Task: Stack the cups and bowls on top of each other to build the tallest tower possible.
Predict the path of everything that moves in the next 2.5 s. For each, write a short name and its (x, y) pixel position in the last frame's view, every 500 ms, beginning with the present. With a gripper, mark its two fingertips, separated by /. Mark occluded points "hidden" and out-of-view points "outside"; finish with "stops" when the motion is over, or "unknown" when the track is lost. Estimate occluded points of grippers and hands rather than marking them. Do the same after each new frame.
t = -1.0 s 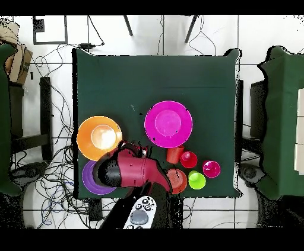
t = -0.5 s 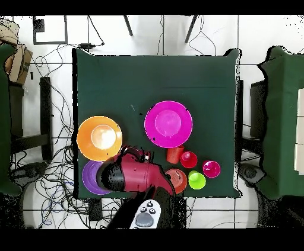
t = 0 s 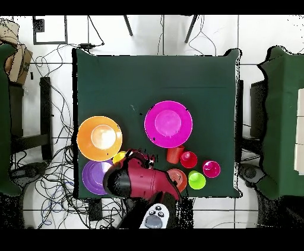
gripper: (145, 149)/(154, 153) (143, 154)/(152, 158) (142, 159)/(151, 163) (140, 163)/(149, 166) (138, 162)/(147, 165) (134, 160)/(143, 163)

